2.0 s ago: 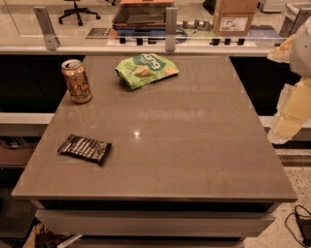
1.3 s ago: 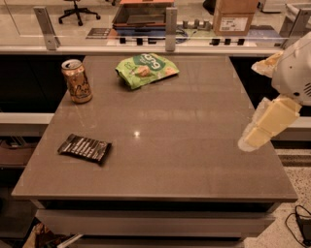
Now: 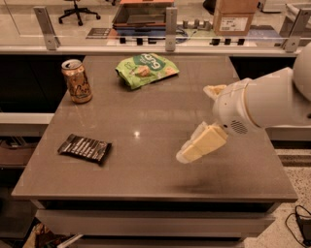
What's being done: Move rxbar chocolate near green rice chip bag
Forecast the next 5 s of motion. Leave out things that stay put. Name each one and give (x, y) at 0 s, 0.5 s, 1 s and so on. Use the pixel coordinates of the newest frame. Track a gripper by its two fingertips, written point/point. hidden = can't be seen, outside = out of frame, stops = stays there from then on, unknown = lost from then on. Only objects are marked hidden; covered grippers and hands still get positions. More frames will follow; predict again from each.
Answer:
robot gripper with yellow fingers: (179, 158)/(205, 89) (165, 166)/(194, 98) (149, 170)/(181, 100) (138, 170)/(172, 100) (135, 170)/(167, 101) (130, 169)/(160, 104) (122, 171)/(151, 106) (113, 172)/(140, 109) (106, 174)/(132, 111) (98, 178)/(124, 114) (85, 181)/(116, 117)

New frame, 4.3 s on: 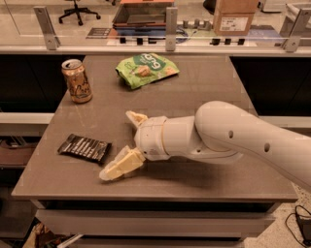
black chocolate rxbar: (85, 149) (85, 149) (85, 149) (85, 149) (85, 149) (85, 149) (81, 153) (79, 154) (78, 155) (101, 139) (120, 123)
robot gripper with yellow fingers: (102, 176)/(127, 113) (89, 180)/(119, 116) (79, 181)/(112, 117) (74, 180)/(107, 119) (72, 177)/(100, 125) (71, 175)/(94, 131) (70, 167)/(86, 140) (71, 165)/(84, 142) (71, 164)/(83, 143) (94, 146)/(105, 129) (115, 129)/(126, 114)

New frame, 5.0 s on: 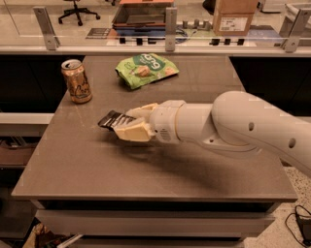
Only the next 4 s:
black chocolate rxbar: (120, 123) (140, 109) (160, 95) (174, 83) (179, 76) (181, 70) (180, 70) (181, 74) (186, 89)
robot gripper with yellow fingers: (115, 129)/(126, 114) (135, 115)/(146, 102) (154, 100)/(166, 89) (168, 87)/(180, 79) (172, 79)/(184, 72) (175, 73)/(186, 67) (173, 72)/(186, 66) (173, 71)/(187, 65) (175, 71)/(194, 62)

